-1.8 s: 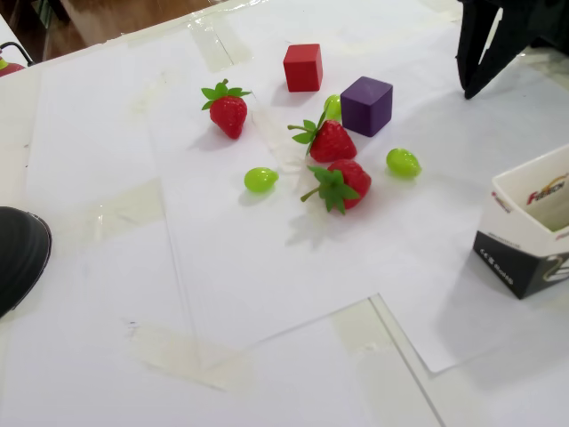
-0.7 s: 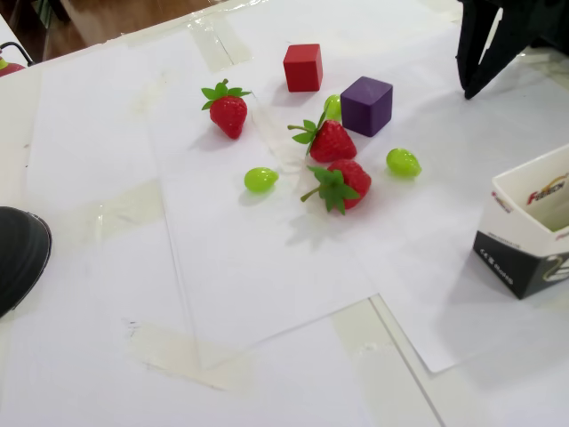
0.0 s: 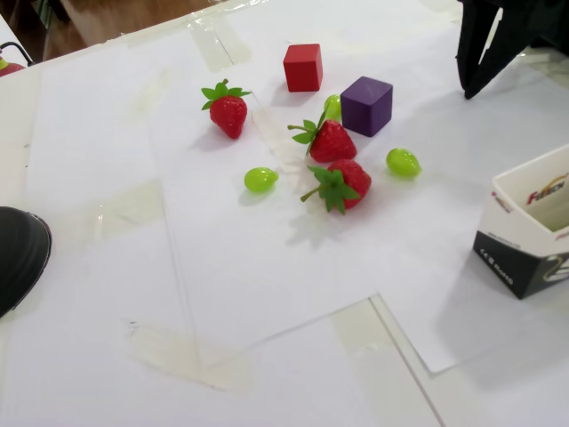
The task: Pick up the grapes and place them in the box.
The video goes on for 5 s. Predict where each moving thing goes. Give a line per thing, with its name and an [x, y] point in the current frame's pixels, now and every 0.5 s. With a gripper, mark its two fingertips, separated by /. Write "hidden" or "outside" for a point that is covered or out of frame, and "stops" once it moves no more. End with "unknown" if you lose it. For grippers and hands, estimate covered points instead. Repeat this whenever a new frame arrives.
green grape: [404, 163] [404, 163] [404, 163] [404, 163] [404, 163] [404, 163] [404, 163] [399, 162] [400, 162] [410, 162] [458, 125]
black gripper: [464, 89]/[468, 98] [464, 89]/[468, 98] [458, 90]/[462, 99] [439, 54]/[442, 62] [415, 45]/[419, 54] [408, 90]/[434, 102] [382, 136]/[433, 158] [373, 150]/[417, 173] [386, 158]/[418, 178] [396, 158]/[426, 178] [440, 124]/[480, 142]

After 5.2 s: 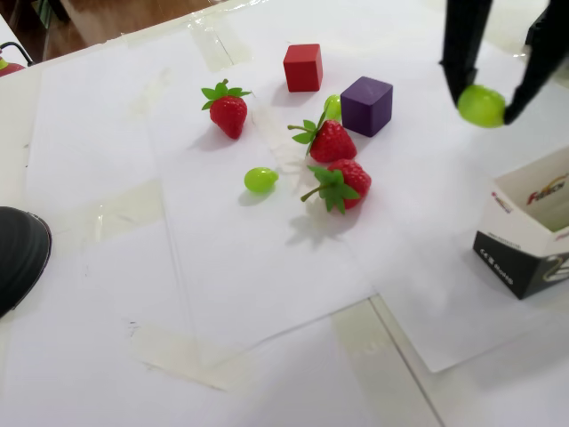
green grape: [482, 106] hidden [553, 224] hidden hidden hidden hidden hidden hidden hidden hidden
green grape: [335, 108] [335, 108] [335, 108] [335, 108] [335, 108] [335, 108] [335, 108] [335, 108] [329, 107] [323, 104] [321, 104]
purple cube: [366, 106] [366, 106] [366, 106] [366, 106] [366, 106] [366, 106] [373, 109] [380, 112] stops
black gripper: [461, 107]/[507, 124] [567, 128]/[567, 147] [562, 136]/[567, 153] [527, 130]/[567, 144] [320, 66]/[368, 88] [279, 56]/[304, 76] [302, 73]/[324, 89] [325, 90]/[343, 103] [324, 97]/[343, 111] [318, 95]/[335, 111] [316, 97]/[332, 114]

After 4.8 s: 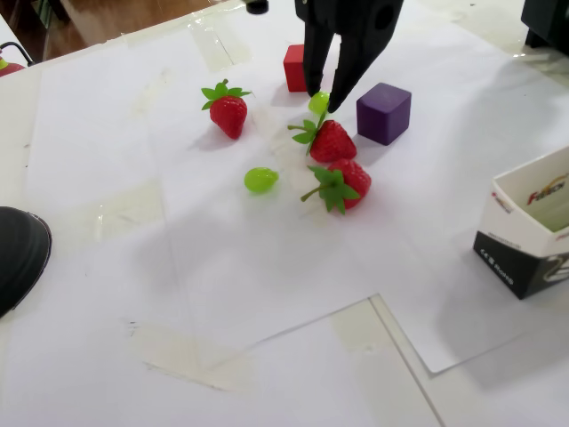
green grape: [320, 103] [323, 104] [327, 101] [403, 49] hidden hidden hidden hidden hidden hidden hidden
black gripper: [314, 95]/[331, 112] [319, 100]/[334, 116] [324, 96]/[338, 112] [390, 52]/[417, 65] outside outside [563, 152]/[567, 170] [537, 153]/[567, 169] [488, 130]/[549, 143] [339, 88]/[354, 97] [271, 134]/[275, 143]

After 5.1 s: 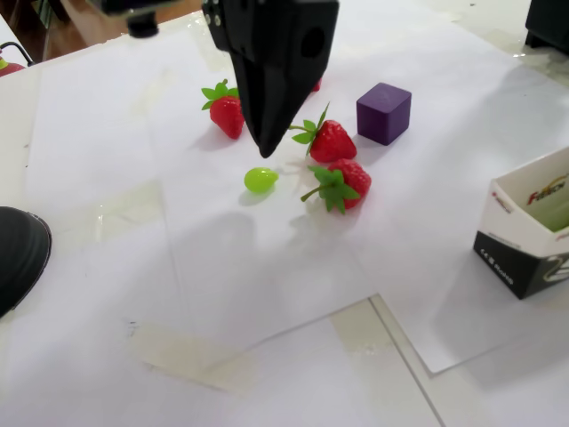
green grape: [260, 180] [260, 180] [260, 180] [261, 182] [262, 186] [263, 186] [268, 187] [338, 102] [537, 97] hidden hidden
black gripper: [261, 148]/[265, 157] [241, 150]/[256, 166] [245, 162]/[269, 189] [247, 172]/[270, 199] [247, 181]/[261, 199] [249, 181]/[261, 200] [253, 184]/[264, 199] [318, 102]/[340, 117] [523, 114]/[555, 126] [565, 159]/[567, 175] [546, 169]/[567, 185]

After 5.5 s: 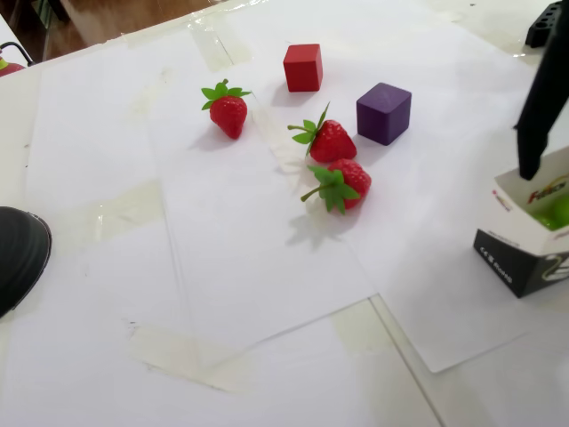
black gripper: [527, 179]/[567, 196] [482, 84]/[540, 96] [475, 12]/[491, 16] [469, 39]/[472, 47] [465, 77]/[469, 86] [461, 88]/[464, 96] stops

